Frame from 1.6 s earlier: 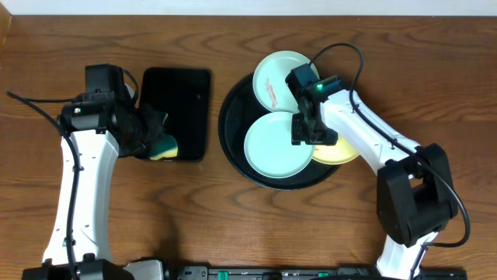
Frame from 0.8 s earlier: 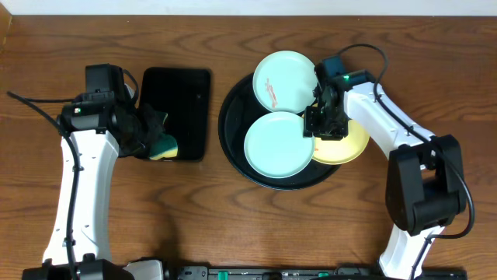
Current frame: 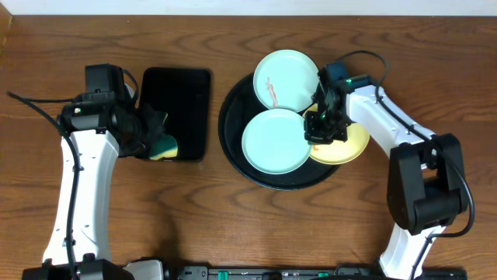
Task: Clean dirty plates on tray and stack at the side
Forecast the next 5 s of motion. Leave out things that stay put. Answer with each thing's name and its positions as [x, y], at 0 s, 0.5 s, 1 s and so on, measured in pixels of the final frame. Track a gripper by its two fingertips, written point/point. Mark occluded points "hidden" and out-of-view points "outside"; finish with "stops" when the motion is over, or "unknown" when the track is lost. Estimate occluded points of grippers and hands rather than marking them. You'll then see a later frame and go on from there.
clean mint plate: [276, 142] [274, 113] [272, 87] [267, 86] [309, 68] [375, 65] [416, 84] [407, 97] [399, 101] stops
robot's right gripper: [310, 142]/[310, 142] [315, 96]/[315, 96] [290, 69]/[290, 69] [289, 67]/[289, 67] [320, 65]/[320, 65] [429, 74]/[429, 74] [444, 114]/[444, 114] [420, 100]/[440, 117] [365, 53]/[399, 63] [293, 62]/[329, 59] [301, 72]/[327, 69]

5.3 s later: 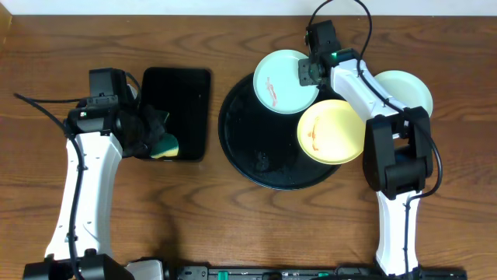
mint plate with red smear: [287, 82] [275, 87] [259, 110] [259, 110] [259, 110] [259, 110] [262, 125] [258, 130] [256, 124] [255, 120] [253, 119]
green and yellow sponge: [162, 137] [162, 137] [162, 137] [162, 137] [162, 137] [189, 121] [222, 106] [243, 113] [248, 119] stops
robot's left gripper: [155, 134]/[157, 132] [155, 134]/[157, 132] [155, 134]/[157, 132] [155, 134]/[157, 132] [156, 133]/[158, 132] [189, 118]/[191, 117] [224, 101]/[226, 101] [244, 110]/[246, 109] [245, 120]/[247, 120] [245, 114]/[246, 113] [246, 120]/[248, 119]
robot's right gripper: [306, 73]/[321, 72] [307, 82]/[307, 82] [281, 102]/[296, 100] [281, 100]/[292, 99] [290, 105]/[290, 105] [290, 108]/[290, 108] [294, 118]/[294, 118] [287, 119]/[287, 119] stops

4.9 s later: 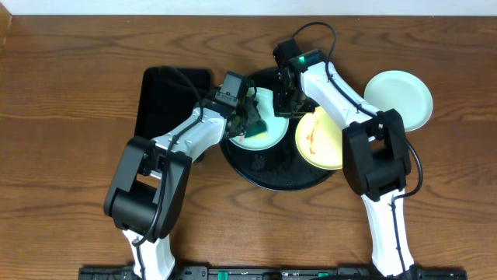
mint plate with red smear: [255, 119] [245, 120] stops
yellow plate: [331, 137] [319, 141] stops
green and yellow sponge: [252, 117] [241, 120] [228, 109] [237, 111] [240, 114] [241, 117] [242, 117] [239, 115] [231, 110] [230, 112] [237, 121]
round black tray: [284, 128] [272, 131] stops
robot's left gripper: [248, 119]/[249, 118] [230, 120]/[232, 120] [213, 108]/[216, 108] [231, 104]/[234, 104] [230, 116]/[242, 113] [228, 111]/[244, 108] [233, 116]/[244, 114] [228, 121]/[232, 120] [213, 121]/[216, 121] [220, 105]/[223, 104] [232, 126]/[235, 125]

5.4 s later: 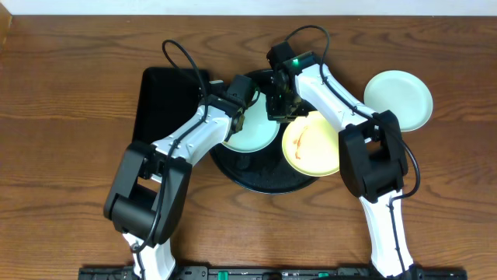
mint plate with red smear: [246, 121] [245, 121] [261, 90] [274, 68] [278, 78] [290, 93] [265, 106] [259, 111] [257, 113] [255, 113] [256, 118]
green and yellow sponge: [232, 117] hidden hidden [149, 125] [150, 126] [163, 123] [183, 110] [227, 113] [244, 118] [239, 114] [205, 108]
robot's left gripper: [209, 120]/[212, 120] [169, 96]/[172, 94] [131, 119]/[134, 117] [134, 125]/[137, 123] [135, 126]/[138, 124] [153, 120]/[157, 118] [180, 109]/[183, 107] [234, 109]/[237, 108] [242, 118]/[245, 117] [231, 112]/[234, 112] [208, 80]/[211, 80]
robot's right gripper: [280, 121]/[280, 121] [280, 119]/[280, 119] [301, 62]/[301, 62] [297, 42]/[297, 42] [303, 53]/[303, 53] [320, 84]/[320, 84] [298, 101]/[298, 101] [290, 109]/[290, 109] [289, 111]/[289, 111] stops

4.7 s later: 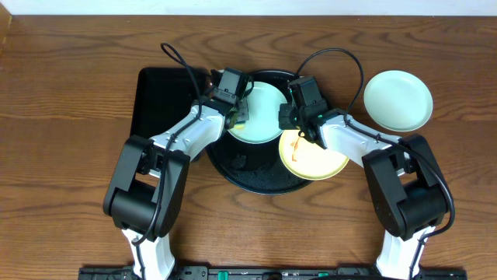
mint plate with red smear: [255, 113] [256, 121] [255, 93] [259, 73] [276, 76] [277, 87] [258, 105] [252, 107] stops
green and yellow sponge: [235, 110] [185, 107] [170, 109] [159, 111] [164, 110] [185, 105] [217, 104] [244, 110] [245, 109] [240, 112] [223, 100]
robot's left gripper: [226, 105]/[229, 104] [174, 71]/[178, 70] [144, 105]/[147, 104] [144, 107]/[148, 105] [144, 108]/[148, 107] [181, 99]/[184, 97] [222, 97]/[225, 96] [242, 108]/[245, 108] [242, 109]/[245, 108] [234, 110]/[237, 110] [216, 86]/[219, 86]
robot's right gripper: [287, 113]/[287, 113] [289, 116]/[289, 116] [299, 57]/[299, 57] [276, 57]/[276, 57] [306, 65]/[306, 65] [307, 85]/[307, 85] [290, 106]/[290, 106] [284, 110]/[284, 110] stops

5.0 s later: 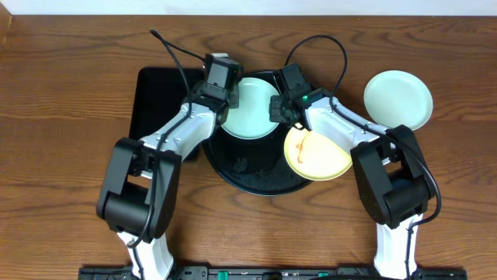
mint plate with red smear: [249, 108] [249, 109] [250, 110] [250, 111] [249, 110] [249, 110] [249, 103] [256, 76] [274, 75] [306, 76] [345, 78]
green and yellow sponge: [223, 100] [232, 106] [245, 121] [249, 121] [243, 121] [227, 111] hidden [168, 123] [165, 124] stops
robot's left gripper: [216, 86]/[219, 86] [229, 103]/[232, 103] [243, 118]/[246, 118] [243, 117]/[247, 116] [233, 114]/[237, 114] [207, 88]/[210, 88] [166, 80]/[169, 79] [151, 118]/[154, 117] [147, 121]/[151, 119] stops
robot's right gripper: [282, 111]/[282, 111] [282, 111]/[282, 111] [282, 111]/[282, 111] [282, 111]/[282, 111] [281, 111]/[281, 111] [281, 111]/[281, 111] [281, 91]/[281, 91] [283, 55]/[283, 55] [291, 57]/[291, 57] [334, 61]/[334, 61] [409, 85]/[409, 85]

